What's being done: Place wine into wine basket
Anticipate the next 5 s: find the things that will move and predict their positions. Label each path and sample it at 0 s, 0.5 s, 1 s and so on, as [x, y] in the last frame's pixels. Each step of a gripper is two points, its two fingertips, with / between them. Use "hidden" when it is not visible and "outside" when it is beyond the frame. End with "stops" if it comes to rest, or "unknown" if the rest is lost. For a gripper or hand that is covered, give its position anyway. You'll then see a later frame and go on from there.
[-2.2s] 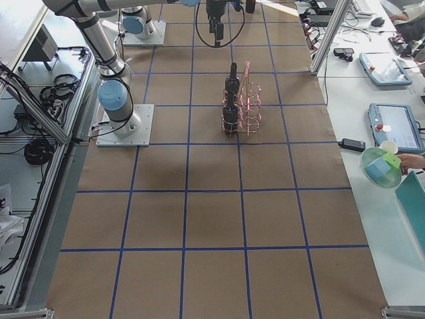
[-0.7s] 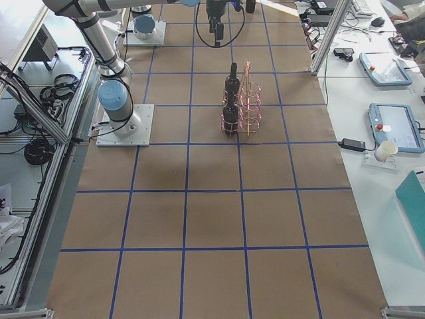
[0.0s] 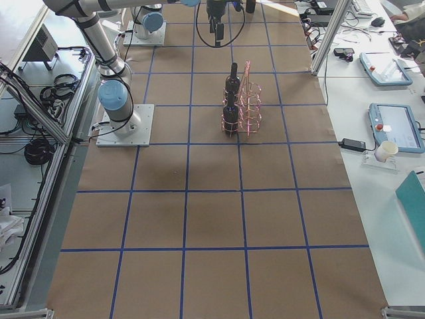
dark wine bottle: [250, 3] [250, 3] [250, 3] [250, 3] [250, 3] [248, 9] [242, 18] [233, 26] [225, 32] [217, 38] [215, 39]
robot's left gripper: outside outside outside outside outside outside [244, 3]/[244, 6] [224, 19]/[224, 21] [219, 22]/[220, 25] stops

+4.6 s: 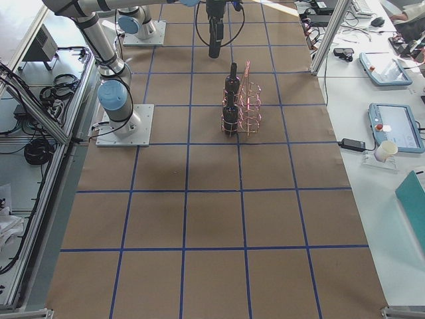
robot's left gripper: [220, 21]/[221, 24] [221, 20]/[222, 25] [225, 6]/[228, 14] outside outside outside outside outside outside outside outside
robot's right gripper: [212, 35]/[217, 47] [213, 33]/[218, 46] [213, 29]/[218, 42] [216, 18]/[220, 32] [211, 11]/[214, 23] [214, 11]/[217, 21] [215, 11]/[217, 21] [216, 11]/[218, 21] [216, 15]/[217, 24] [215, 18]/[216, 26] [214, 21]/[215, 25]

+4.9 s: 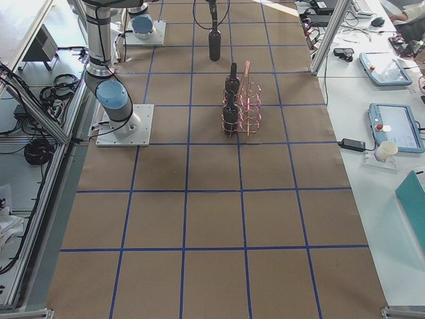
dark wine bottle: [214, 41] [215, 44] [216, 46] [216, 50] [212, 60] [212, 69] [223, 76] [228, 80] [231, 83] [233, 87] [234, 90]
robot's right gripper: [214, 20]/[215, 26] [214, 21]/[214, 25] [216, 20]/[217, 24] [215, 28]/[216, 32] [205, 29]/[206, 33] [213, 45]/[213, 49] [225, 53]/[225, 58] [230, 57]/[231, 63] [233, 60]/[234, 65] [235, 62]/[236, 67] [237, 66]/[238, 72]

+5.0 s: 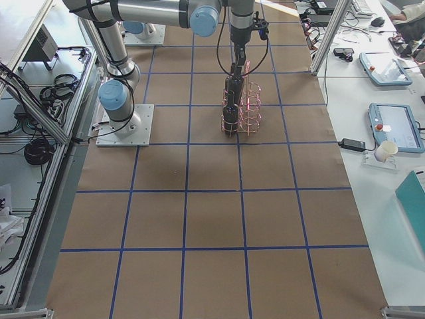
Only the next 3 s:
dark wine bottle: [234, 90] [233, 94] [232, 97] stops
robot's right gripper: [237, 66]/[238, 72] [236, 73]/[237, 78] [233, 79]/[234, 84] [232, 77]/[233, 84] [232, 49]/[236, 63] [226, 28]/[230, 41] [225, 25]/[229, 38]

